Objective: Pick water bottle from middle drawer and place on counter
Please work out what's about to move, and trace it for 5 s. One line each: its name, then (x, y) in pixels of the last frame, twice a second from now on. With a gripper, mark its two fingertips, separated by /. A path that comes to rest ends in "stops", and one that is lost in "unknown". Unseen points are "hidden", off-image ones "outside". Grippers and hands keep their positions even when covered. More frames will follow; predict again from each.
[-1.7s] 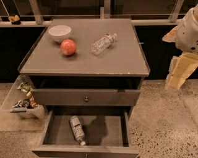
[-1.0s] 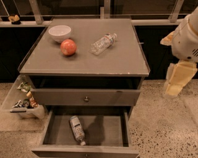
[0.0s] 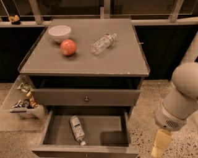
robot gripper with yellow fingers: (152, 113)/(154, 157) (123, 123)/(136, 157) (113, 127)/(130, 157) (111, 125)/(127, 157) (101, 118)/(112, 157) (91, 108)/(94, 153) (88, 104)/(86, 150) (86, 109)/(84, 153) (79, 130)/(81, 157) (75, 132)/(78, 157) (73, 125)/(75, 156)

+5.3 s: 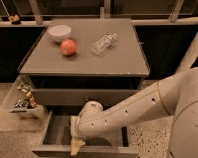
white-labeled plastic bottle: (78, 130) (78, 130) (78, 130) (78, 130) (78, 130) (78, 130) (80, 125) stops
robot gripper with yellow fingers: (72, 117)/(73, 155) (72, 116)/(73, 153) (73, 114)/(73, 149) (74, 113)/(73, 143) (76, 110)/(74, 138) (76, 112)/(74, 139) (77, 115)/(74, 139) (77, 118)/(75, 136) (76, 121)/(75, 133) stops

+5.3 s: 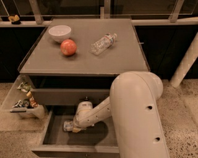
white-labeled plastic bottle: (78, 125) (84, 125) (94, 124) (99, 123) (103, 123) (114, 121) (121, 118) (121, 116) (117, 101) (112, 86) (114, 83)
robot gripper with yellow fingers: (76, 120)/(75, 132) (81, 119)/(80, 131) (93, 117)/(91, 130) (97, 116)/(95, 129) (102, 115)/(99, 128) (112, 113)/(109, 127) (120, 109)/(115, 125) (120, 106)/(115, 123) (117, 91)/(110, 108) (111, 76)/(103, 93) (112, 73)/(105, 90)

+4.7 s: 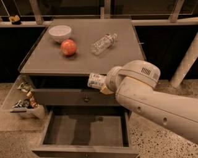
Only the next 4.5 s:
white-labeled plastic bottle: (109, 84) (117, 79) (122, 65) (124, 55) (122, 55) (120, 54) (120, 53) stops
robot gripper with yellow fingers: (108, 75)/(101, 92) (115, 69)/(108, 86) (120, 56)/(114, 72) (122, 47)/(116, 61) (121, 47)/(115, 60) (119, 47)/(114, 60) (119, 46)/(113, 59) (119, 45)/(114, 58) (118, 41)/(113, 62) (117, 39)/(112, 66)

